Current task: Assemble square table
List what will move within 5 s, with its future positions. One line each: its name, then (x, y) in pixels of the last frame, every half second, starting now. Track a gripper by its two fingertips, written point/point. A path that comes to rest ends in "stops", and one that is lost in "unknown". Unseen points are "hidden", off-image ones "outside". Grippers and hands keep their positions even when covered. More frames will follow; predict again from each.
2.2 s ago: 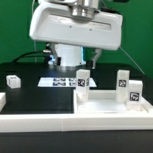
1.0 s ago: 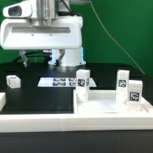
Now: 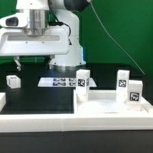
gripper: (23, 71)/(45, 70) (19, 71)/(41, 70) (18, 76)/(38, 73) (15, 78)/(36, 75) (13, 79)/(33, 75) (8, 79)/(28, 77) (4, 81)/(24, 78) (5, 81)/(25, 78) (2, 83)/(22, 80) (3, 83)/(23, 81) (9, 83)/(18, 82)

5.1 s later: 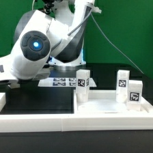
white table leg: (13, 81) (13, 81) (16, 66) (14, 65) (19, 65) (26, 65) (34, 66) (41, 67) (50, 67) (55, 68) (59, 70)
gripper: (9, 83)/(18, 82) (9, 82)/(17, 81) (11, 65)/(21, 64) (8, 66)/(18, 65) (16, 60)/(26, 60) (16, 62)/(26, 62) (32, 59)/(43, 59) (35, 61)/(45, 61) (46, 60)/(57, 60) (43, 59)/(55, 60) (57, 60)/(68, 62)

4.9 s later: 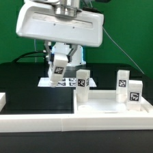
white table leg: (58, 69) (61, 73) (72, 76) (75, 74) (77, 72) (80, 71) (84, 72) (85, 71) (84, 72) (92, 80) (89, 83)
gripper: (53, 61)/(64, 62) (56, 63)/(68, 64) (67, 68)/(79, 69) (75, 60)/(87, 61) (76, 62)/(88, 62) (73, 61)/(86, 63) (76, 62)/(89, 63) (79, 58)/(92, 59) (79, 60)/(92, 61) (86, 69)/(99, 70) (83, 74)/(96, 74)

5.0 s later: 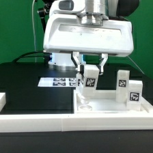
white table leg: (89, 83) (89, 84) (86, 88) (82, 88) (83, 87) (87, 86) (88, 87) (88, 90) (88, 93) (87, 94) (86, 95)
white square tabletop with attached legs: (111, 102) (111, 102) (110, 102) (110, 102) (110, 102) (110, 102) (110, 102) (110, 101) (110, 101) (108, 101) (106, 101)
gripper: (83, 74)/(96, 74) (83, 75)/(96, 75) (80, 78)/(93, 79) (72, 79)/(85, 79) (79, 78)/(92, 78) (81, 77)/(94, 77) (81, 78)/(95, 78) (81, 81)/(94, 81) (81, 84)/(94, 84) (81, 85)/(94, 86) (78, 85)/(97, 87)

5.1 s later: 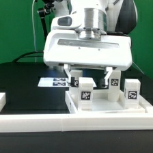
white table leg: (86, 95) (86, 95) (86, 95) (86, 95) (86, 95) (85, 95) (83, 94) (84, 95) (87, 95) (88, 95) (90, 95)
white square tabletop with attached legs: (106, 101) (106, 101) (106, 101) (106, 101) (106, 101) (106, 101) (105, 101) (106, 101) (108, 101) (110, 102) (113, 102)
gripper: (74, 85)/(101, 87) (73, 85)/(102, 87) (73, 84)/(102, 85) (76, 88)/(105, 86) (71, 87)/(100, 85) (67, 87)/(97, 85) (75, 86)/(89, 85) (76, 86)/(90, 87) (80, 85)/(91, 88) (82, 84)/(88, 88) (86, 84)/(88, 88)

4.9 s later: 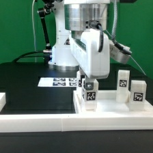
gripper: (86, 84)/(88, 88) (85, 82)/(95, 91) (80, 86)/(101, 93) (78, 87)/(106, 91) (75, 88)/(105, 89) (79, 88)/(97, 88) (82, 89)/(95, 89) (81, 88)/(93, 90) (81, 87)/(88, 91) (83, 87)/(85, 91) (83, 86)/(86, 93)

